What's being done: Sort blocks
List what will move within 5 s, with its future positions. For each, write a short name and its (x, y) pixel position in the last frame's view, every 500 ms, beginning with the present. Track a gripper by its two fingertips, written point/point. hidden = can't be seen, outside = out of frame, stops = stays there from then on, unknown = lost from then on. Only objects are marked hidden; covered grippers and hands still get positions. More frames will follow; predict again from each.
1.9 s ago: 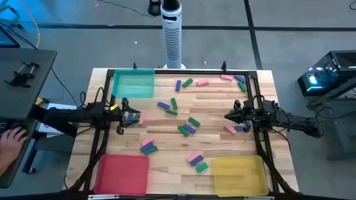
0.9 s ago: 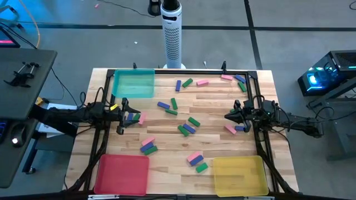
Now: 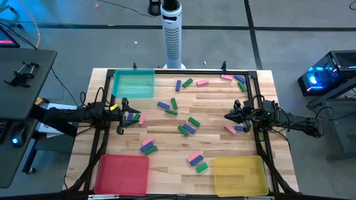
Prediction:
pink block: (230, 129) (230, 129) (230, 129) (230, 129) (231, 130) (235, 132) (239, 134) (238, 133) (238, 132) hidden (235, 181)
robot's left gripper: (141, 113)/(140, 121) (140, 112)/(139, 120) (138, 110)/(136, 117) (138, 110)/(137, 117) (138, 110)/(137, 117) (138, 110)/(136, 117) (138, 110)/(136, 117) (138, 110)/(136, 117) (138, 110)/(136, 117) (138, 110)/(136, 117) (135, 105)/(132, 110)
robot's right gripper: (224, 116)/(224, 116) (224, 115)/(224, 115) (230, 101)/(230, 101) (227, 119)/(228, 118) (227, 126)/(232, 122) (227, 128)/(229, 126) (229, 127)/(231, 126) (236, 135)/(244, 132) (237, 134)/(239, 134) (221, 143)/(221, 142) (239, 182)/(239, 180)

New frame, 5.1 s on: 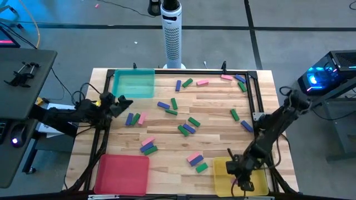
green block: (202, 167) (202, 167) (202, 167) (202, 167) (202, 167) (202, 167) (202, 167) (202, 168) (202, 168) (199, 167) (188, 166)
robot's left gripper: (133, 102)/(130, 106) (134, 102)/(131, 104) (147, 108)/(146, 113) (170, 130)/(170, 136) (189, 152)/(190, 157) (202, 166)/(202, 172) (201, 161)/(201, 170) (202, 165)/(201, 174) (199, 165)/(200, 173) (200, 162)/(202, 167) (195, 154)/(196, 157)
robot's right gripper: (238, 184)/(238, 182) (239, 186)/(239, 179) (213, 149)/(215, 144) (204, 139)/(206, 133) (204, 136)/(205, 130) (205, 134)/(207, 127) (206, 134)/(207, 128) (206, 134)/(207, 128) (206, 135)/(207, 128) (206, 135)/(207, 129) (203, 132)/(204, 125)

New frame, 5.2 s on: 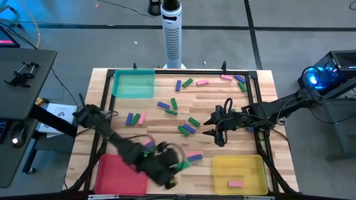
green block: (184, 165) (140, 180) (126, 184) stops
robot's left gripper: (177, 165)/(178, 169) (119, 189)/(121, 192) (123, 181)/(128, 185) (125, 173)/(133, 179) (148, 136)/(156, 141) (122, 133)/(131, 136) (139, 136)/(145, 140) (146, 145)/(149, 152) (149, 137)/(152, 144) (150, 136)/(152, 142) (129, 143)/(135, 147)

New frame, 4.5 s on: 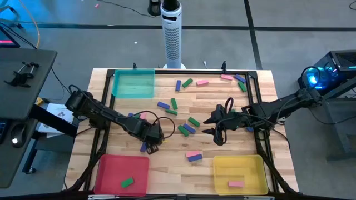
blue block: (145, 146) hidden hidden hidden hidden hidden hidden hidden hidden (135, 86) (135, 86)
robot's left gripper: (150, 136)/(152, 142) (129, 143)/(135, 147) (130, 149)/(136, 153) (129, 147)/(134, 151) (140, 149)/(146, 152) (138, 148)/(143, 151) (143, 141)/(144, 142) (133, 100)/(135, 101) (131, 86)/(134, 87) (129, 87)/(134, 88) (127, 105)/(132, 106)
robot's right gripper: (202, 131)/(203, 123) (202, 131)/(203, 123) (202, 131)/(203, 123) (202, 131)/(203, 123) (202, 131)/(203, 123) (202, 131)/(203, 123) (202, 130)/(203, 123) (197, 121)/(199, 114) (194, 101)/(198, 96) (194, 93)/(197, 88) (193, 95)/(196, 89)

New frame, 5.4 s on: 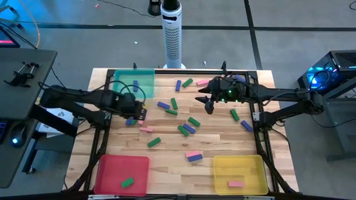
pink block: (202, 83) (202, 83) (202, 83) (202, 83) (202, 83) (202, 85) (201, 95) (197, 104) (197, 105) (199, 105) (202, 108)
robot's left gripper: (134, 113)/(140, 114) (183, 107)/(187, 108) (189, 95)/(191, 97) (174, 90)/(175, 93) (169, 93)/(171, 96) (169, 92)/(171, 96) (169, 92)/(171, 96) (169, 93)/(171, 96) (169, 96)/(170, 100) stops
robot's right gripper: (196, 97)/(198, 91) (222, 100)/(227, 97) (218, 104)/(224, 102) (200, 85)/(204, 81) (202, 82)/(201, 76) (203, 84)/(202, 81) (199, 98)/(199, 95) (195, 103)/(195, 102) (195, 105)/(196, 102) (195, 110)/(197, 103) (199, 109)/(199, 108)

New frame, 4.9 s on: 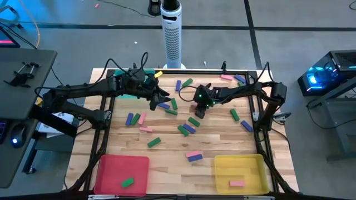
pink block: (200, 107) (213, 115) (229, 153) (231, 175) (226, 175) stops
robot's left gripper: (169, 95)/(170, 99) (170, 93)/(171, 98) (171, 85)/(172, 90) stops
robot's right gripper: (197, 110)/(198, 108) (208, 110)/(208, 109) (234, 170)/(234, 169) (241, 180)/(242, 177) (233, 169)/(234, 167) (230, 104)/(235, 102) (236, 90)/(241, 89) (242, 87)/(242, 86) (238, 91)/(238, 91) (238, 85)/(240, 84) (234, 85)/(240, 81)

